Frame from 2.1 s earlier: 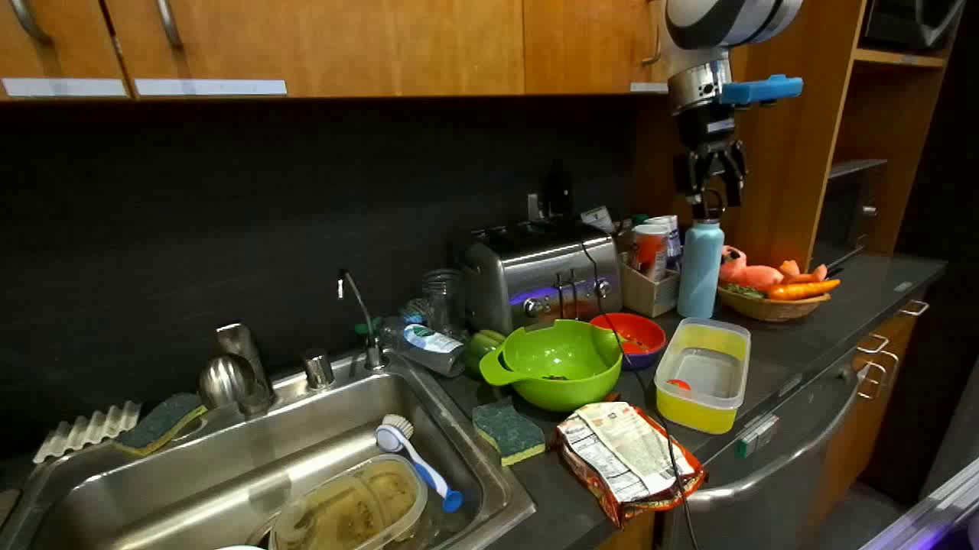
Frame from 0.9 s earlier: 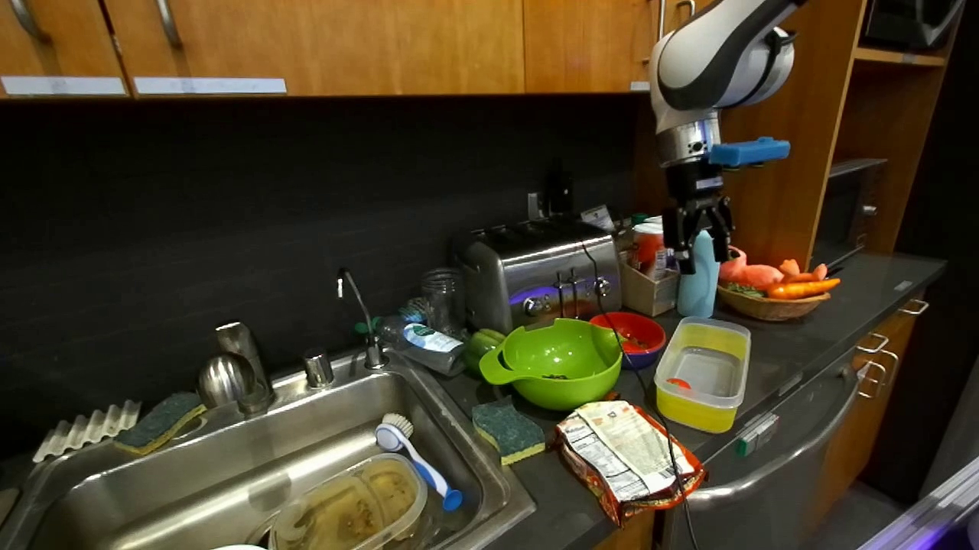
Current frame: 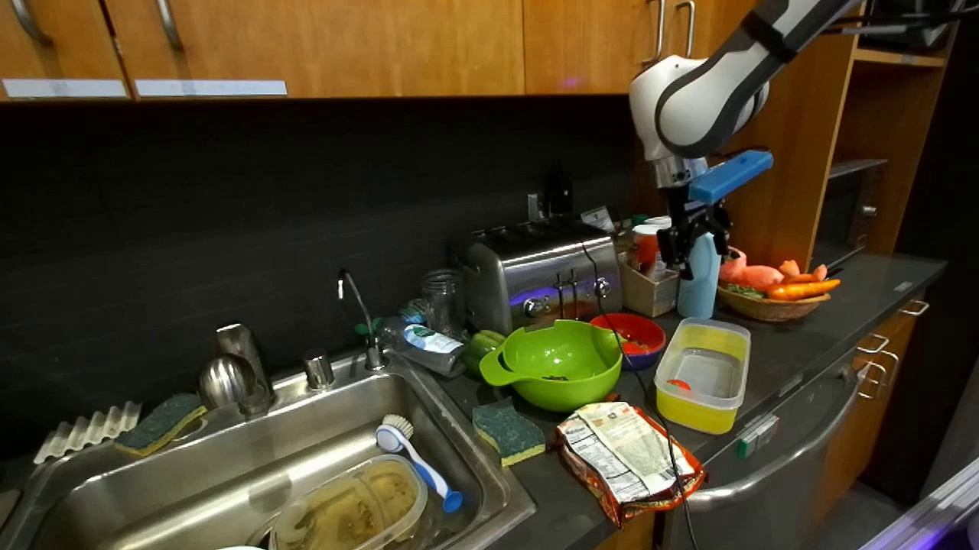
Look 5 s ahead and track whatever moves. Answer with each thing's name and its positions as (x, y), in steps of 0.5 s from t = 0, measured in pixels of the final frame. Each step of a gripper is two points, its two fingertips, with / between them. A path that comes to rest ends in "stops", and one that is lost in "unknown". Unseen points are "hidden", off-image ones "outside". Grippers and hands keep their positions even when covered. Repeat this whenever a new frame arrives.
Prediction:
gripper: (722, 256)/(689, 278) (716, 245)/(681, 268) (690, 269)/(656, 284) (672, 302)/(643, 311) (680, 320)/(652, 330) (686, 315)/(659, 330) (681, 313)/(656, 331) (677, 314)/(652, 332) (677, 315)/(652, 332) (666, 309)/(643, 327) (663, 318)/(644, 334)

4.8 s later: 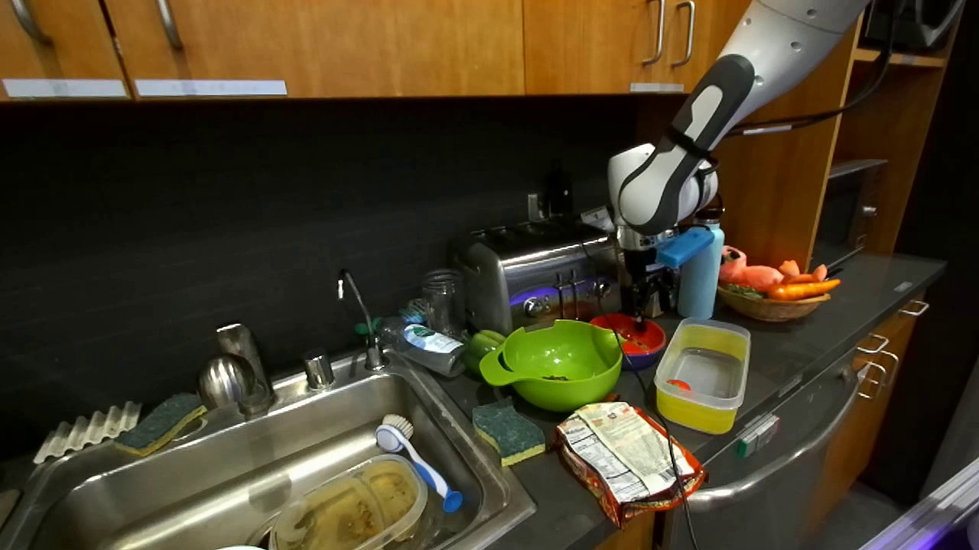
red and blue bowl: (627, 341) (631, 337) (633, 337) (636, 335) (636, 332) (640, 325) (642, 308) (641, 296) (637, 286) (634, 279) (626, 277)
gripper: (664, 312)/(642, 330) (659, 329)/(647, 338) (652, 335)/(648, 337) (656, 333)/(653, 334) (657, 325)/(655, 326) (661, 318)/(659, 319) (664, 301)/(662, 301) (662, 288)/(660, 289) (653, 278)/(651, 279) (652, 268)/(650, 269) (641, 269)/(640, 270)

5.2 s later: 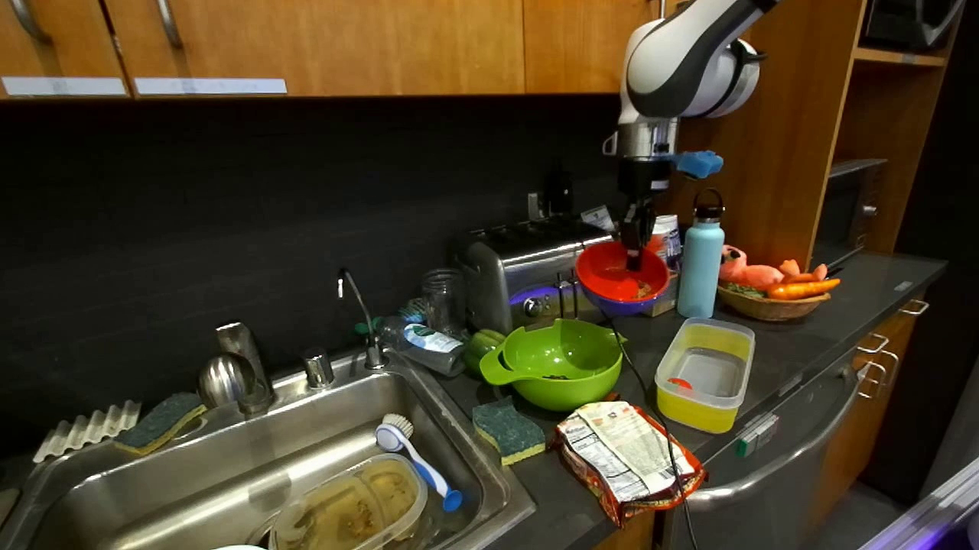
red and blue bowl: (621, 278) (603, 286) (589, 298) (585, 302) (584, 306) (586, 308) (596, 296) (602, 286) stops
gripper: (635, 269)/(634, 270) (613, 276)/(612, 277) (595, 286)/(595, 287) (588, 288)/(588, 289) (582, 293)/(583, 295) (581, 295)/(581, 297) (595, 279)/(595, 281) (609, 272)/(608, 273) stops

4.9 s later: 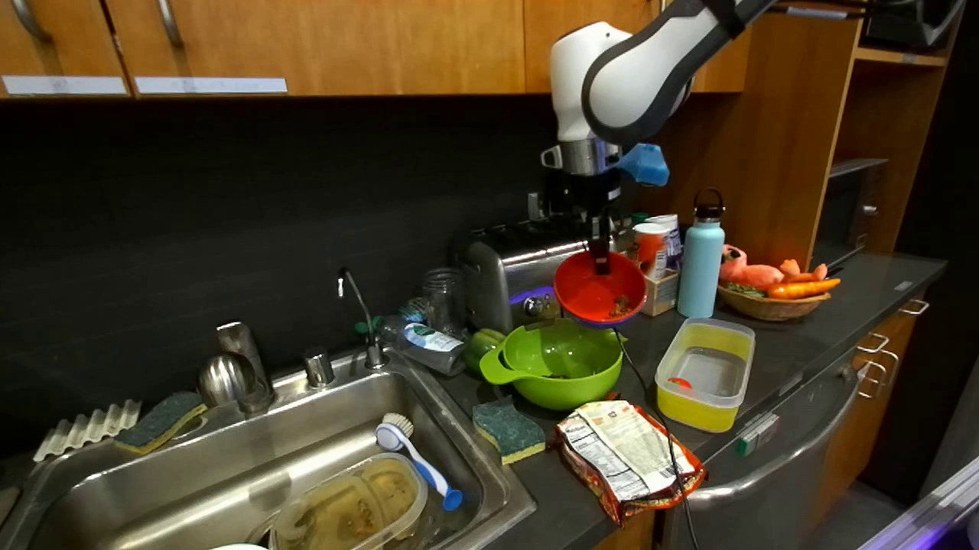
red and blue bowl: (600, 289) (608, 285) (616, 282) (627, 278) (643, 281) (659, 294) (654, 301) (646, 305) (636, 311) (630, 317) (630, 325)
gripper: (603, 271)/(603, 273) (602, 276)/(601, 278) (612, 273)/(611, 275) (637, 264)/(636, 266) (658, 267)/(656, 268) (676, 282)/(675, 284) (674, 289)/(672, 291) (668, 293)/(666, 295) (657, 298)/(655, 299) (651, 305)/(649, 306) (650, 315)/(648, 316)

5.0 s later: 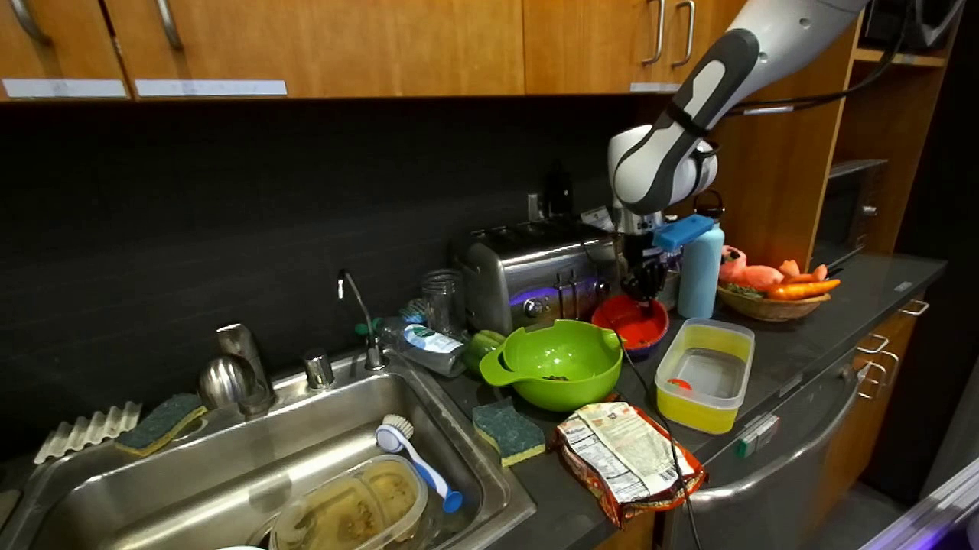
gripper: (650, 315)/(648, 316) (656, 316)/(649, 321) (658, 308)/(639, 321) (664, 308)/(639, 324) (692, 330)/(661, 343) (709, 353)/(674, 363) (709, 357)/(672, 365) (717, 370)/(680, 379) (715, 380)/(681, 388) (700, 385)/(688, 388) (704, 378)/(682, 383)

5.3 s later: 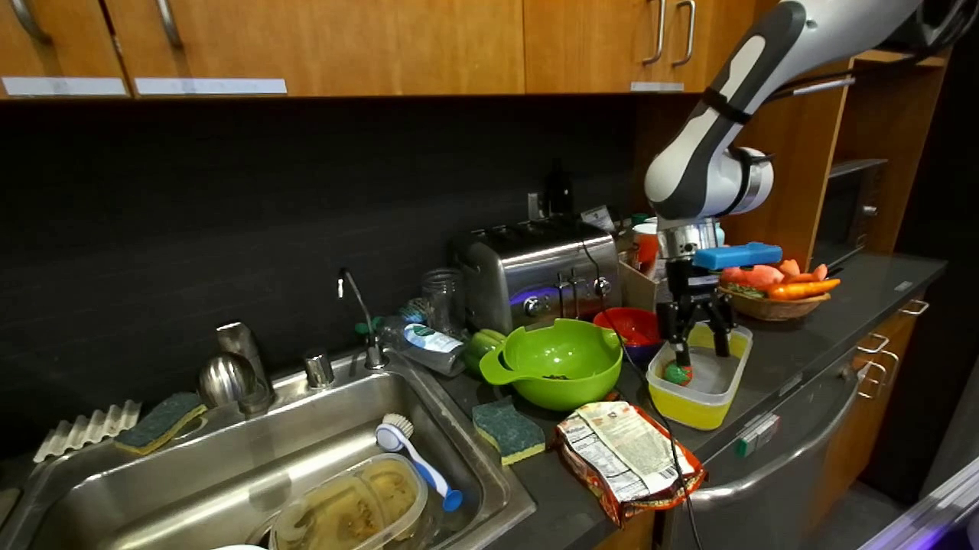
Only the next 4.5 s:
yellow plastic container: (699, 373) (699, 373) (699, 373) (699, 373) (699, 373) (708, 380) (708, 380) (710, 381) (737, 391) (732, 385)
toy strawberry: (678, 374) (676, 373) (676, 373) (676, 373) (676, 373) (685, 380) (685, 380) (688, 383) (743, 403) (762, 407)
gripper: (721, 358)/(686, 367) (740, 324)/(699, 334) (754, 316)/(710, 327) (772, 326)/(730, 334) (761, 339)/(745, 342) (758, 343)/(742, 346) (764, 350)/(724, 356) (749, 357)/(726, 360) (736, 358)/(732, 358) (734, 356)/(730, 356)

